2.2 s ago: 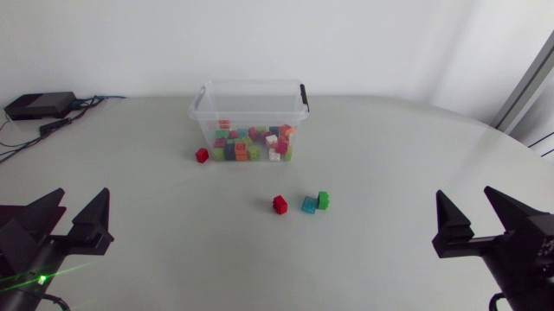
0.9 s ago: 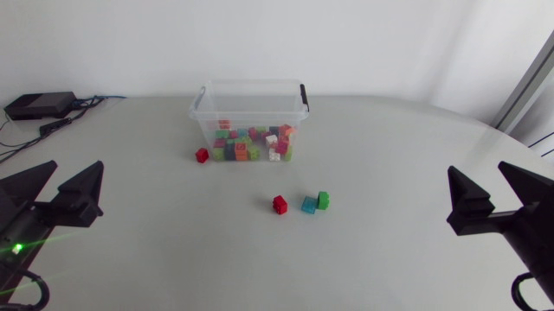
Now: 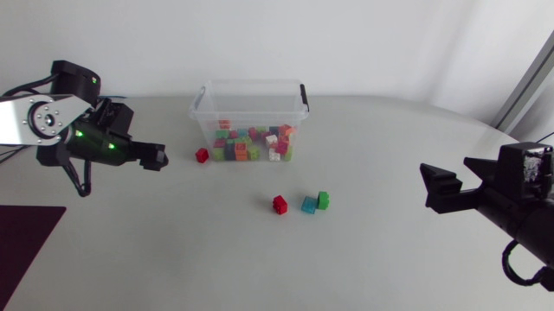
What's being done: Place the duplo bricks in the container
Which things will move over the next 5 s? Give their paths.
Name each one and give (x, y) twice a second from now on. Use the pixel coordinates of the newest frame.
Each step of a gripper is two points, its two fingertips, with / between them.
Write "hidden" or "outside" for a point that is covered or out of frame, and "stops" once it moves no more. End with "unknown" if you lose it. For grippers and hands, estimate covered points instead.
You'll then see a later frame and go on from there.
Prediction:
red duplo brick: (202, 155) (202, 155) (202, 155) (202, 155) (198, 158) (182, 149) (182, 110) (204, 93) (223, 116) (230, 133) (232, 135)
green duplo brick: (323, 200) (323, 200) (323, 200) (323, 200) (323, 200) (323, 200) (323, 200) (323, 200) (326, 199) (324, 173) (317, 130)
robot's left gripper: (139, 162)/(171, 167) (170, 163)/(195, 169) (188, 159)/(209, 165) (194, 160)/(209, 164) (204, 159)/(211, 161) (182, 158)/(188, 160) (183, 121)/(190, 124) (206, 94)/(213, 97) (222, 101)/(229, 103) (217, 91)/(241, 99) (222, 118)/(246, 134)
robot's right gripper: (414, 170)/(460, 165) (389, 188)/(429, 178) (373, 209)/(408, 190) (364, 219)/(395, 196) (356, 219)/(383, 194) (334, 216)/(353, 190) (326, 216)/(335, 187) (321, 214)/(326, 189) (321, 210)/(323, 201) (334, 193)/(336, 183) (320, 133)/(324, 124)

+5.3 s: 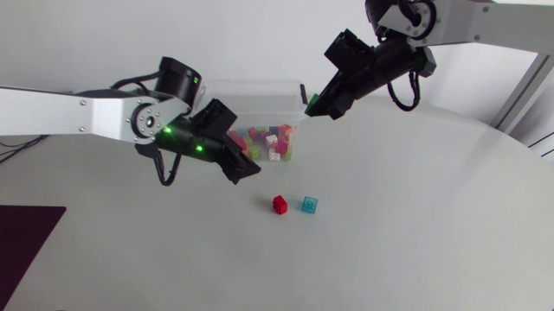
green duplo brick: (313, 105) (293, 95) (284, 137) (283, 145) (282, 148) hidden hidden hidden hidden (282, 148) (282, 148)
red duplo brick: (280, 205) (280, 205) (280, 205) hidden hidden (280, 205) (281, 205) (283, 205) hidden (242, 116) (230, 90)
robot's left gripper: (242, 154)/(261, 175) (254, 187)/(269, 209) (259, 195)/(274, 217) (263, 200)/(277, 225) (266, 196)/(281, 220) (272, 197)/(286, 219) (275, 205)/(283, 217) (275, 206)/(281, 214) (256, 163)/(264, 172) (234, 113)/(244, 119) (221, 83)/(232, 87)
robot's right gripper: (308, 117)/(313, 110) (287, 106)/(293, 100) (276, 106)/(292, 92) (319, 114)/(340, 96) (342, 146)/(362, 127) (349, 164)/(369, 142) (351, 191)/(370, 167) (348, 202)/(365, 175) (316, 213)/(326, 187) (305, 217)/(313, 192) (307, 212)/(310, 201)

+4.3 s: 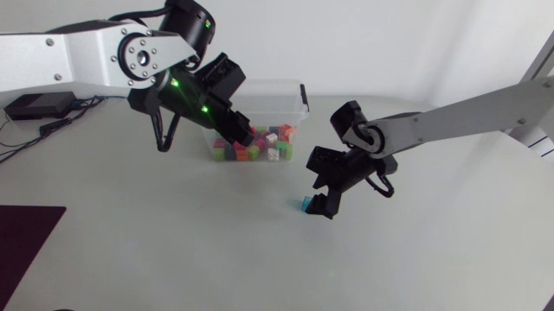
red duplo brick: (249, 133) (230, 91) (230, 90) (230, 108) (230, 126) (229, 136) stops
translucent blue duplo brick: (309, 205) (309, 204) (311, 198) (296, 158) (281, 117) (271, 92) (271, 88) (270, 84) (266, 105) (262, 142) (262, 142)
robot's left gripper: (241, 132)/(250, 140) (224, 92)/(234, 97) (224, 91)/(234, 95) (215, 93)/(240, 101) (178, 80)/(210, 89) (164, 92)/(198, 102) (162, 100)/(197, 111) (162, 101)/(196, 111) (158, 100)/(193, 111) (126, 92)/(167, 106) (93, 101)/(140, 118)
robot's right gripper: (306, 217)/(315, 191) (306, 217)/(312, 196) (308, 207)/(311, 199) (291, 178)/(295, 168) (268, 111)/(275, 103) (261, 88)/(268, 82) (261, 79)/(269, 74) (262, 71)/(270, 67) (256, 79)/(280, 67) (291, 36)/(326, 22) (344, 43)/(390, 26)

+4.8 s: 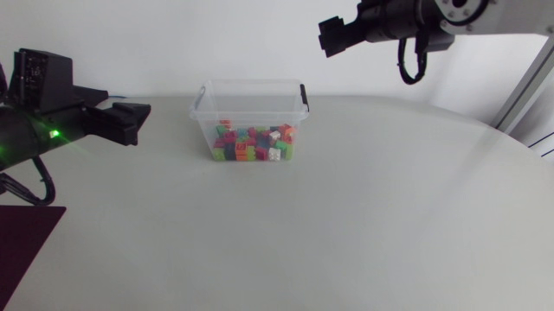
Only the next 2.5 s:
robot's left gripper: (110, 98)/(154, 114) (63, 99)/(120, 120) (52, 121)/(111, 141) (28, 136)/(93, 152) (46, 165)/(104, 175) (71, 191)/(119, 195)
robot's right gripper: (321, 44)/(362, 28) (384, 49)/(436, 33) (427, 87)/(489, 68) (466, 116)/(536, 99) (451, 162)/(513, 152) (431, 195)/(480, 193)

